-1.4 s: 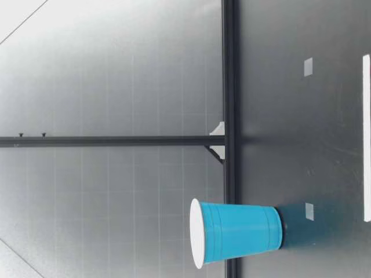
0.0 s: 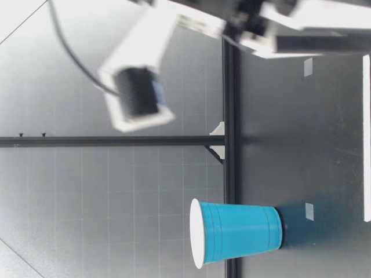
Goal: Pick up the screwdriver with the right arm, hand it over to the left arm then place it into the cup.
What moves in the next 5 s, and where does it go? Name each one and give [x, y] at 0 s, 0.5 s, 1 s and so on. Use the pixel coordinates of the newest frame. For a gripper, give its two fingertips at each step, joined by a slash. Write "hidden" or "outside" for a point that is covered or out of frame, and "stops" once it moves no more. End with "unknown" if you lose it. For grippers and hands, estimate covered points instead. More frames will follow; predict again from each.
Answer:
yellow-handled screwdriver: hidden hidden hidden hidden [209, 120] [174, 153] [131, 193] [131, 194] [134, 201] [150, 220] [181, 229]
left gripper: outside outside outside outside [95, 259]/[102, 258] [79, 231]/[88, 227] [59, 195]/[71, 188] [64, 191]/[69, 190] [72, 195]/[75, 194] [102, 211]/[104, 210] [121, 212]/[122, 212]
right gripper: outside outside outside outside [216, 126]/[219, 122] [182, 159]/[184, 154] [139, 200]/[141, 194] [138, 200]/[141, 194] [124, 189]/[129, 180] [78, 141]/[92, 139] [72, 133]/[87, 131]

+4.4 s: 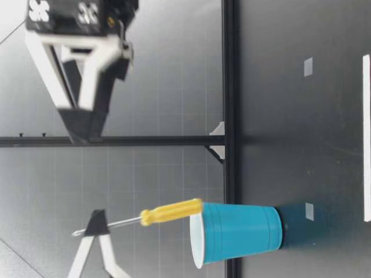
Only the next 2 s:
yellow-handled screwdriver: [144, 218] [175, 227] [206, 236] [230, 243] [230, 243]
left gripper: [98, 210]/[100, 210] [117, 212]/[119, 212] [136, 214]/[137, 214] [139, 216]/[141, 217] [93, 220]/[96, 221]
right gripper: [79, 143]/[93, 140] [73, 135]/[88, 133] [67, 126]/[83, 125] [62, 119]/[79, 119] [59, 118]/[75, 119]

